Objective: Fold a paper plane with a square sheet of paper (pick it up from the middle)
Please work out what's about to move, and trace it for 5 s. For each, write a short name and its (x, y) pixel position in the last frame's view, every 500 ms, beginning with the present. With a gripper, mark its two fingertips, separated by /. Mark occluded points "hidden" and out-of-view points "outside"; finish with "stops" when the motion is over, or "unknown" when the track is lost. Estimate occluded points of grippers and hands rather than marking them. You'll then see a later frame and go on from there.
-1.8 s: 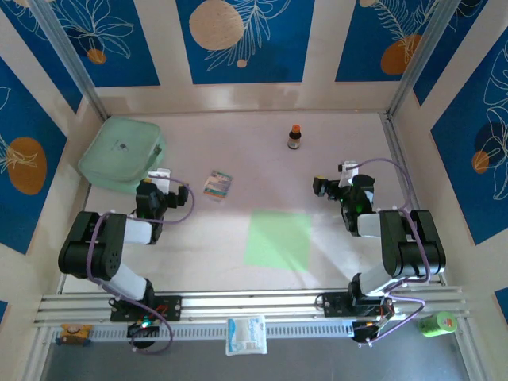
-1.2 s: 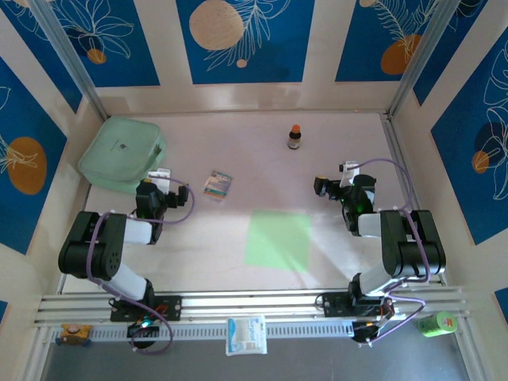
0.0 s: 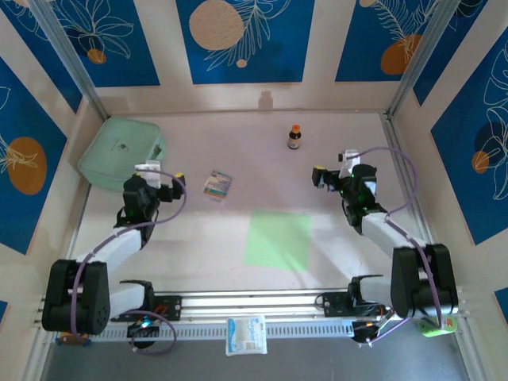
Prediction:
light green square paper sheet: (278, 239) (278, 239) (278, 239) (276, 238) (267, 238) (260, 239) (256, 238) (252, 237) stops
robot's left gripper: (150, 173)/(178, 175) (153, 181)/(176, 171) (199, 209)/(217, 201) (190, 206)/(213, 202) (191, 203)/(214, 202) (196, 206)/(219, 206) (203, 214)/(225, 215) (215, 215)/(236, 217) (234, 220)/(258, 226) (236, 228)/(262, 234) (235, 231)/(261, 237)
robot's right gripper: (319, 168)/(346, 167) (306, 186)/(323, 197) (281, 221)/(297, 232) (280, 230)/(295, 241) (271, 229)/(286, 239) (262, 230)/(278, 239) (264, 230)/(278, 240) (270, 218)/(283, 231) (299, 219)/(312, 234) (299, 223)/(314, 238) (300, 223)/(314, 238)

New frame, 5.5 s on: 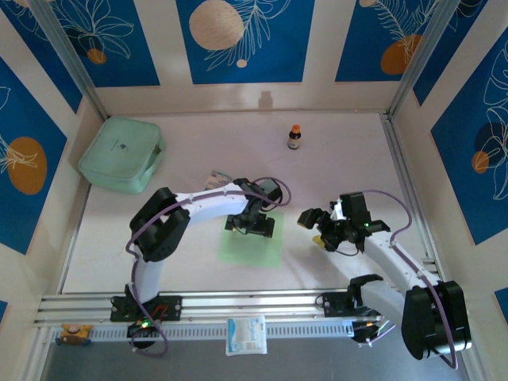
light green square paper sheet: (252, 237) (252, 237) (251, 237) (251, 237) (252, 237) (251, 237) (250, 237) (251, 236) (256, 229) (258, 221) (262, 220)
robot's left gripper: (237, 229)/(264, 235) (237, 233)/(264, 238) (238, 233)/(263, 238) (238, 233)/(263, 238) (236, 230)/(264, 234) (237, 234)/(264, 239) (237, 235)/(263, 239) (241, 235)/(258, 237) (248, 226)/(257, 227) (254, 216)/(262, 216) (253, 221)/(259, 219)
robot's right gripper: (300, 223)/(314, 238) (300, 224)/(315, 239) (300, 224)/(315, 239) (300, 224)/(315, 239) (301, 223)/(315, 239) (301, 225)/(315, 241) (301, 225)/(315, 241) (301, 224)/(316, 240) (304, 224)/(319, 240) (306, 214)/(320, 230) (304, 202)/(316, 216)

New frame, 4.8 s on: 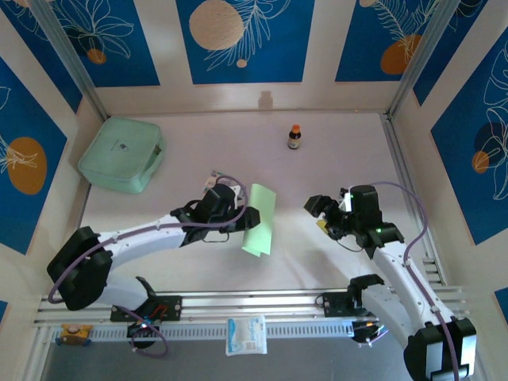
light green square paper sheet: (260, 220) (264, 224) (268, 230) (272, 228) (273, 227) (270, 227) (266, 228) (265, 227) (266, 227) (268, 224) (269, 224)
robot's left gripper: (252, 219)/(259, 218) (259, 220)/(264, 217) (261, 231)/(266, 228) (265, 226)/(271, 223) (264, 227)/(274, 223) (252, 226)/(268, 223) (247, 225)/(262, 223) (247, 225)/(261, 223) (247, 226)/(261, 224) (245, 224)/(263, 221) (248, 220)/(261, 216)
robot's right gripper: (306, 206)/(319, 221) (301, 205)/(312, 216) (295, 210)/(305, 220) (294, 210)/(304, 221) (291, 214)/(302, 225) (290, 216)/(301, 227) (285, 222)/(293, 228) (279, 226)/(281, 228) (274, 225)/(275, 226) stops

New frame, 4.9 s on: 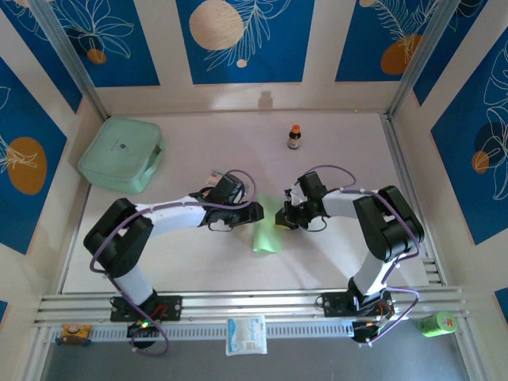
robot's right gripper: (276, 224)/(277, 224) (276, 224)/(277, 225) (277, 217)/(280, 218) (298, 210)/(300, 212) (298, 211)/(301, 213) (297, 212)/(300, 214) (297, 213)/(299, 215) (296, 213)/(298, 215) (295, 214)/(297, 216) (295, 214)/(297, 216) (292, 217)/(295, 219)

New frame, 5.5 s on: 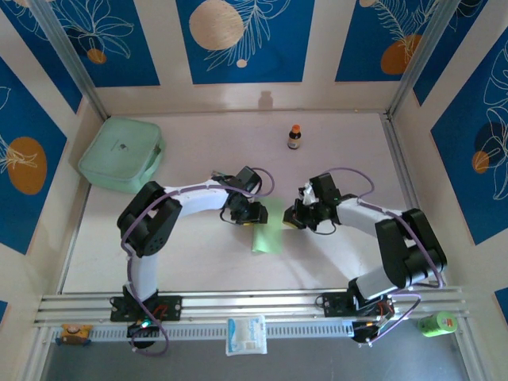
robot's left gripper: (251, 223)/(262, 223) (251, 223)/(262, 223) (249, 221)/(262, 220) (252, 202)/(252, 202) (261, 210)/(262, 210) (258, 214)/(258, 214) (254, 217)/(254, 217) (252, 211)/(252, 211) (252, 202)/(252, 202) (249, 204)/(250, 204) (246, 197)/(246, 197)
robot's right gripper: (284, 221)/(285, 221) (275, 224)/(275, 224) (275, 225)/(275, 225) (271, 223)/(271, 223) stops

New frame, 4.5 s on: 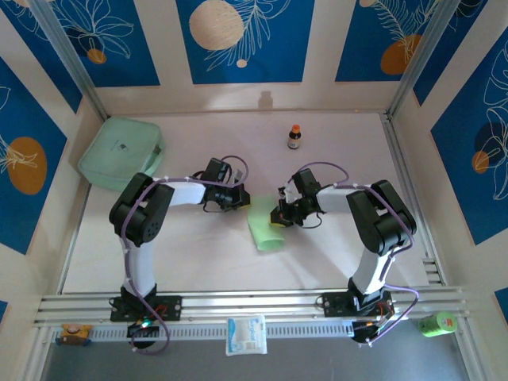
robot's left gripper: (249, 204)/(250, 204) (246, 197)/(246, 197) (242, 192)/(242, 192) (256, 213)/(256, 213) (255, 224)/(255, 224) (254, 225)/(254, 224) (255, 233)/(256, 233) (253, 233)/(254, 233) (256, 241)/(256, 241) (254, 241)/(255, 241) (257, 247)/(257, 246)

